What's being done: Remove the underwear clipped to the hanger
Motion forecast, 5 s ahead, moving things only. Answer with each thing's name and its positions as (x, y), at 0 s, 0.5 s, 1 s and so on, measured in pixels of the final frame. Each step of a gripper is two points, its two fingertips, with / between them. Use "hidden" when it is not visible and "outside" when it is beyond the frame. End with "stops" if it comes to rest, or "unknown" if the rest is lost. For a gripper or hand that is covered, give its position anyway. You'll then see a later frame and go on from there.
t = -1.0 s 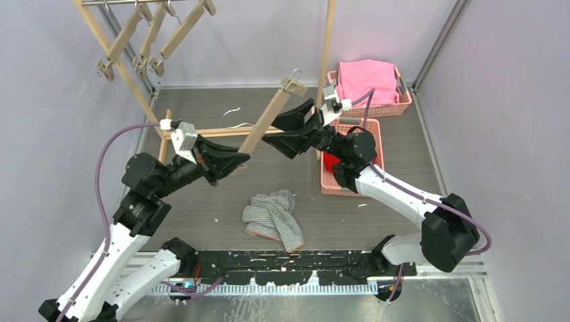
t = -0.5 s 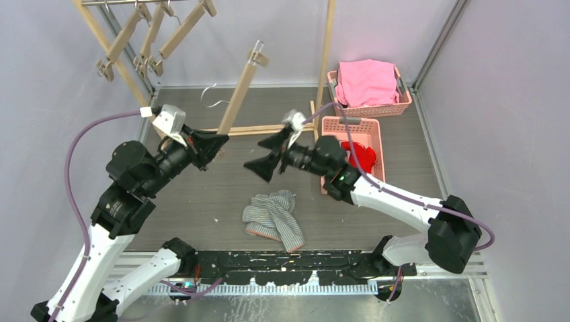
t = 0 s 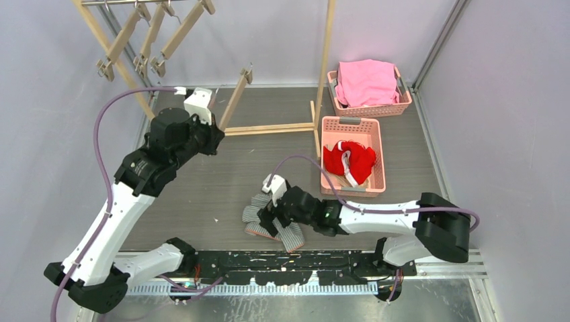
wooden clip hanger: (232, 104) (235, 92) (233, 59) (234, 67) (230, 54) (226, 45) (221, 31) (218, 20) (218, 23) (210, 37) (212, 32)
grey striped underwear: (273, 219) (277, 215) (300, 177) (337, 148) (340, 160) stops
robot's left gripper: (220, 132)/(222, 133) (225, 116)/(227, 116) (223, 81)/(226, 82) (225, 86)/(227, 87) (221, 74)/(224, 75) (218, 66)/(221, 66) (214, 54)/(217, 55) (213, 44)/(215, 44) (211, 46)/(222, 47) (175, 57)/(210, 58) (166, 113)/(200, 115)
robot's right gripper: (261, 222)/(277, 201) (276, 216)/(277, 215) (308, 168)/(308, 167) (352, 138)/(352, 138) (342, 151)/(343, 151) (338, 150)/(354, 151) (344, 135)/(366, 138) (345, 138)/(367, 142) (344, 139)/(369, 142) (346, 135)/(375, 138) (345, 137)/(373, 139)

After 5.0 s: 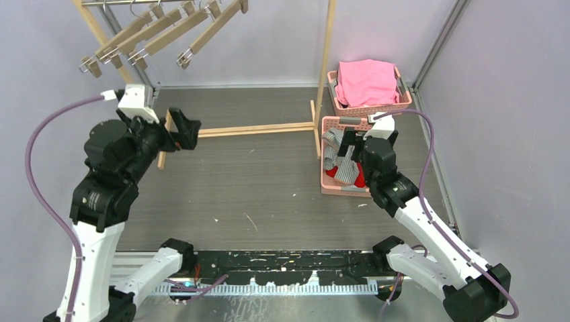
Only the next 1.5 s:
robot's left gripper: (166, 119)/(199, 120) (164, 163)/(195, 160) (174, 176)/(203, 172) (176, 182)/(204, 178)
robot's right gripper: (344, 137)/(373, 139) (342, 139)/(370, 140) (338, 148)/(366, 148) (334, 156)/(360, 155)

